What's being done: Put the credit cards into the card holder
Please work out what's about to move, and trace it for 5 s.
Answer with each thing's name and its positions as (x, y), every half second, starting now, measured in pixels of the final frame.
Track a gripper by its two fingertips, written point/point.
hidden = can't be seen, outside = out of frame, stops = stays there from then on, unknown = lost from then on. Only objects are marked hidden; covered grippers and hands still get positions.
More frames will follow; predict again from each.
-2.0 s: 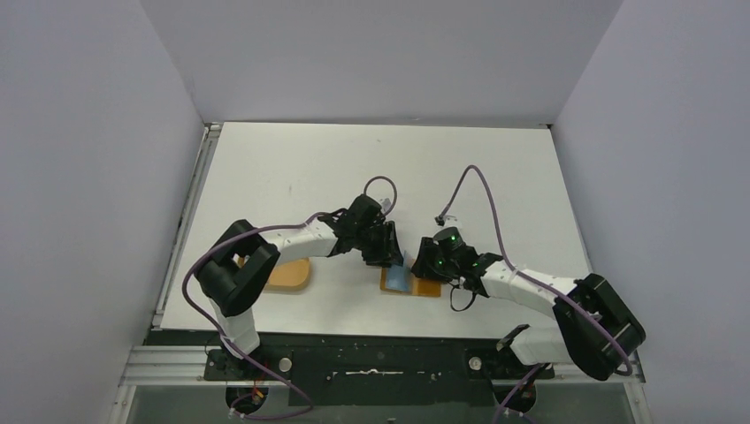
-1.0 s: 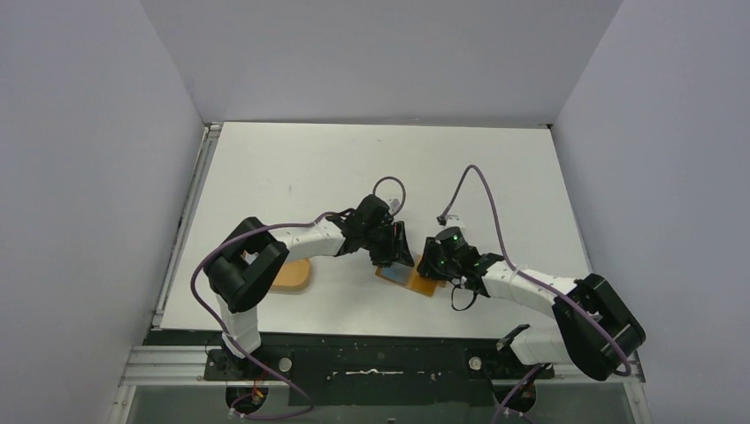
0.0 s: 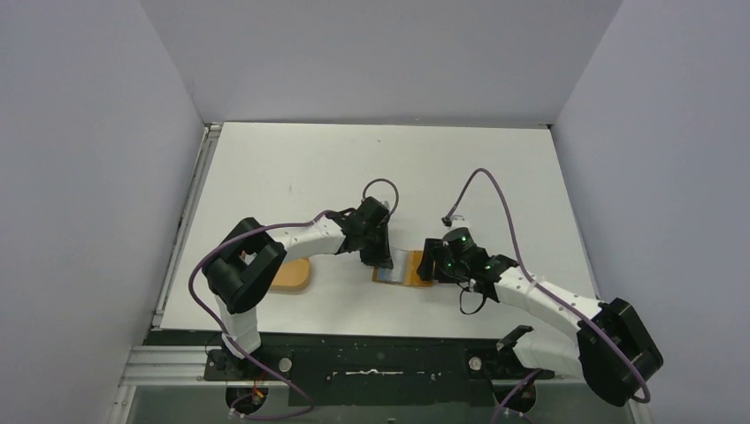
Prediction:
robot's left gripper: (393, 265)/(393, 265) (388, 257)/(388, 257) (403, 252)/(409, 252) (408, 254)/(415, 254) (392, 250)/(405, 248) (372, 256)/(387, 253) (372, 253)/(387, 250) (372, 258)/(386, 254) (373, 263)/(387, 259) (386, 256)/(397, 252) (398, 249)/(403, 247)
robot's right gripper: (419, 271)/(437, 272) (423, 269)/(441, 269) (416, 274)/(433, 272) (410, 271)/(417, 270) (403, 263)/(407, 263) (415, 263)/(416, 263) (414, 260)/(416, 260) stops

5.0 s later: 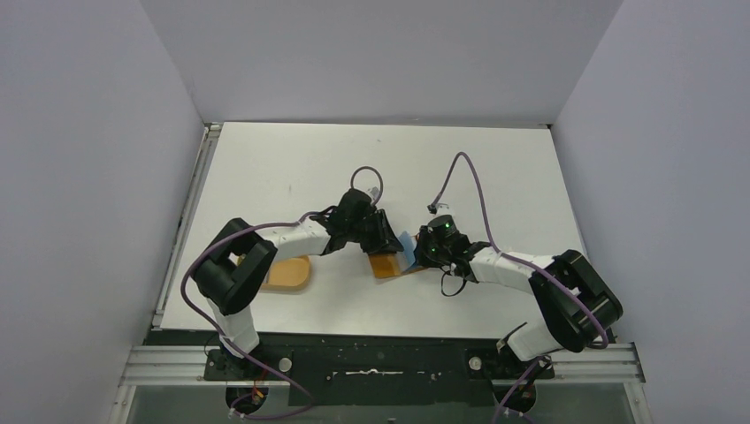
robot's left gripper: (399, 249)/(403, 248) (400, 251)/(403, 250) (393, 254)/(393, 254) (392, 261)/(392, 261) (380, 259)/(391, 260) (392, 246)/(401, 246) (399, 256)/(409, 255) (395, 257)/(407, 257) (397, 258)/(399, 259) stops
robot's right gripper: (413, 257)/(415, 257) (413, 257)/(415, 257) (421, 261)/(434, 262) (411, 256)/(420, 257) (409, 266)/(415, 266) (408, 266)/(414, 266) (415, 261)/(424, 262) (422, 261)/(433, 262) (422, 262)/(434, 263) (418, 265)/(422, 265) (414, 254)/(417, 254)

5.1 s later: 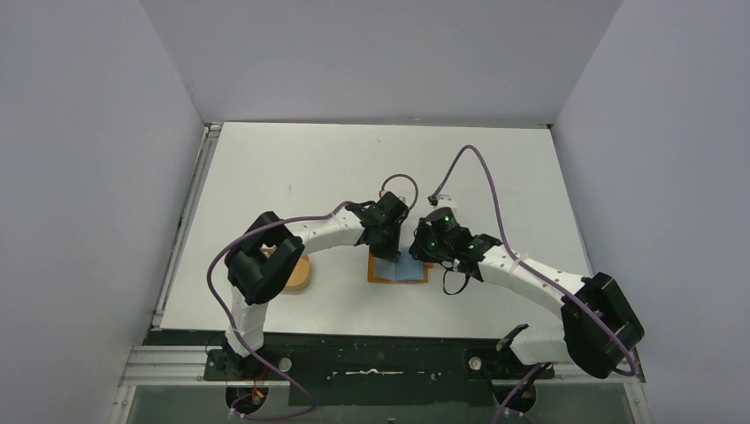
orange card holder with blue sleeves: (398, 265) (398, 265) (391, 266) stops
robot's left gripper: (396, 259)/(396, 259) (396, 259)/(396, 259) (388, 260)/(390, 260) (379, 258)/(391, 259) (376, 259)/(383, 259) (379, 261)/(379, 261) (379, 261)/(379, 261) (379, 261)/(379, 261) (376, 257)/(380, 257) (363, 256)/(372, 256) (362, 259)/(371, 258)
robot's right gripper: (411, 250)/(414, 251) (408, 256)/(409, 256) (401, 254)/(401, 255) (394, 252)/(395, 252) (389, 253)/(390, 253) (402, 250)/(404, 250) (408, 266)/(409, 266) (399, 264)/(400, 264) (391, 269)/(394, 269) (382, 269)/(385, 269) (378, 270)/(382, 269)

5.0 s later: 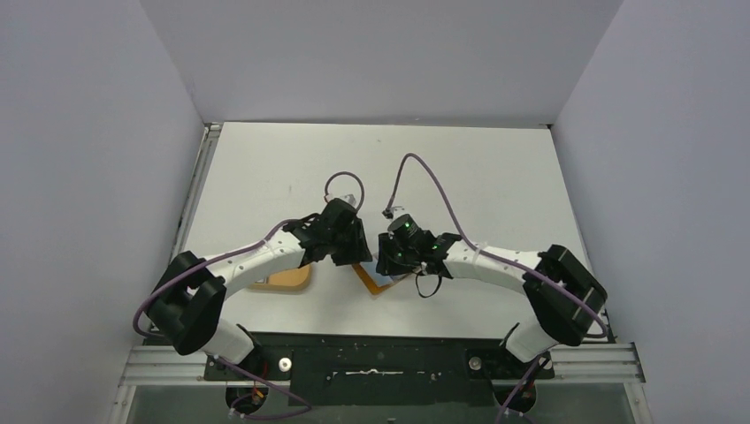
orange card holder with blue sleeves: (386, 268) (387, 268) (389, 267) (398, 262) stops
orange oval tray: (278, 272) (278, 272) (278, 272) (278, 272) (278, 272) (278, 272) (278, 272) (287, 264) (312, 243) (355, 215) (388, 205)
silver credit card: (259, 271) (259, 271) (259, 271) (259, 271) (259, 271) (259, 271) (259, 271) (269, 264) (294, 246) (339, 214) (373, 201)
robot's left gripper: (362, 260)/(371, 258) (358, 264)/(366, 263) (357, 265)/(365, 263) (357, 262)/(366, 261) (324, 250)/(335, 247) (268, 256)/(282, 249) (255, 269)/(269, 263) (255, 270)/(270, 264) (257, 272)/(272, 266) (267, 273)/(281, 268) (290, 265)/(301, 261)
robot's right gripper: (378, 268)/(383, 267) (394, 236)/(417, 234) (404, 246)/(414, 245) (433, 258)/(434, 258) (429, 257)/(450, 259) (352, 239)/(374, 232) (299, 266)/(319, 256) (313, 248)/(318, 246) (333, 222)/(336, 222) (386, 199)/(389, 199) (423, 210)/(425, 210)

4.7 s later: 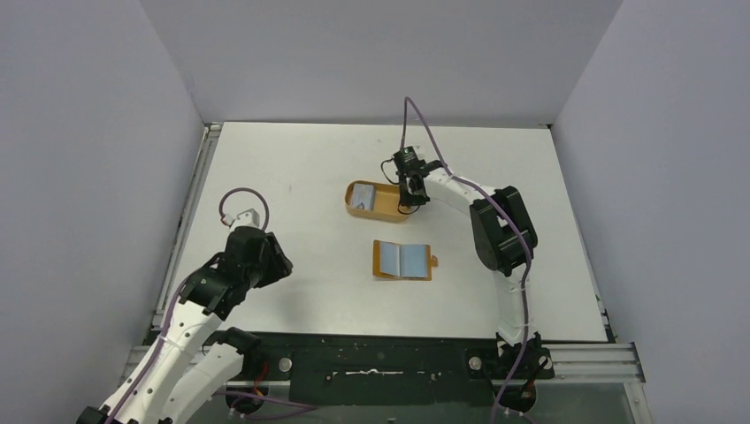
orange oval tray: (379, 201) (395, 208) (409, 213) stops
silver credit card: (363, 197) (380, 204) (394, 210) (394, 210) (394, 210) (395, 210) (399, 210) (400, 210) (401, 210) (402, 210) (409, 203)
robot's left gripper: (277, 270)/(290, 265) (297, 265)/(309, 261) (305, 263)/(316, 260) (315, 266)/(326, 264) stops
robot's right gripper: (408, 203)/(410, 203) (438, 211)/(442, 211) (414, 192)/(439, 191) (387, 202)/(412, 207) (393, 207)/(411, 213) (396, 206)/(404, 209) (401, 207)/(407, 209) (407, 207)/(410, 208) stops

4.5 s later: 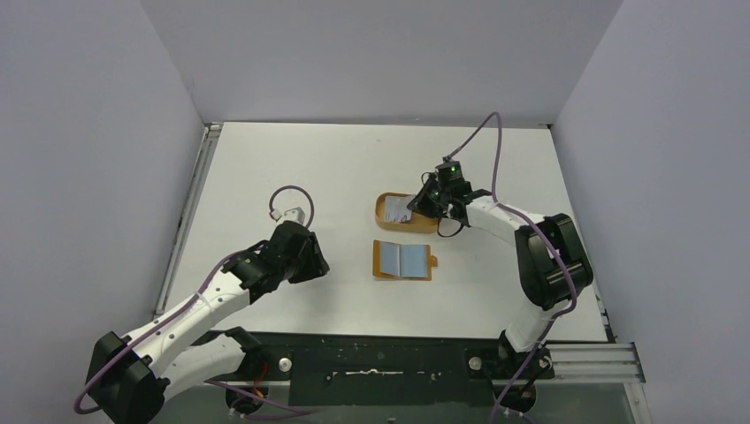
silver credit card: (402, 210) (409, 203) (417, 196) (424, 209) (424, 261) (413, 259) (406, 257) stops
robot's left gripper: (316, 270)/(327, 267) (315, 270)/(327, 267) (315, 264)/(326, 261) (331, 260)/(351, 258) (367, 254)/(383, 254) (381, 257)/(385, 257) (375, 259)/(376, 259) (372, 262)/(373, 262) (371, 262)/(372, 262) (363, 259)/(364, 259) (362, 264)/(362, 264)
robot's right gripper: (409, 206)/(410, 207) (410, 207)/(411, 207) (418, 185)/(418, 185) (426, 204)/(426, 204) (426, 259)/(426, 259) (413, 253)/(413, 253) (407, 255)/(407, 255) (404, 256)/(404, 256) stops

